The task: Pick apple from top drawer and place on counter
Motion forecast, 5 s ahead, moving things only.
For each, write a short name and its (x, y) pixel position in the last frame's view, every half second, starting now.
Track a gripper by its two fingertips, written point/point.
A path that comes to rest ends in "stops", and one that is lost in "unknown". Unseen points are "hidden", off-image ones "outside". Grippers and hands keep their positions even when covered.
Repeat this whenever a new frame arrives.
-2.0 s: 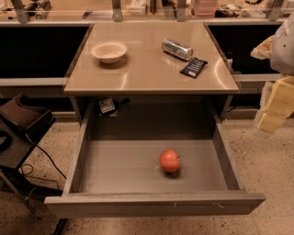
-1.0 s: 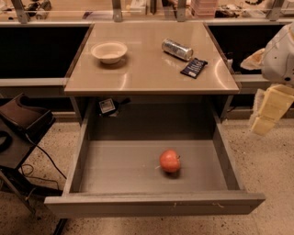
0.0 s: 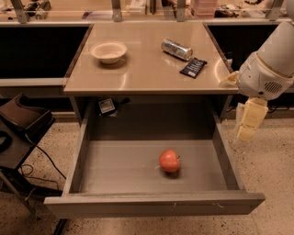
robot gripper: (240, 144)/(220, 84) (228, 149)/(209, 92) (201, 159)/(184, 110) (189, 164)/(175, 116) (182, 169)/(169, 122) (178, 180)/(162, 135) (177, 186)/(160, 141) (179, 184)/(164, 140) (176, 180)/(165, 144) (172, 176)/(164, 151) (170, 174)/(164, 153)

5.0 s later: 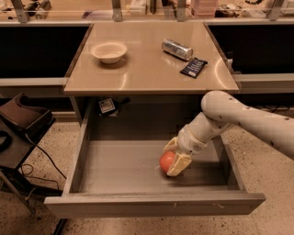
red apple: (170, 162) (171, 153) (176, 131) (183, 110) (189, 90) (194, 74) (196, 70) (190, 73) (183, 74) (177, 74) (173, 74)
robot gripper: (170, 174)/(164, 153) (171, 166)/(165, 144) (175, 144)/(170, 122) (180, 121)/(176, 102) (185, 99)/(183, 83) (189, 82)/(188, 69) (190, 77)/(190, 66) (183, 80)/(184, 67) (176, 81)/(178, 68) (170, 81)/(172, 69) (167, 82)/(168, 69)

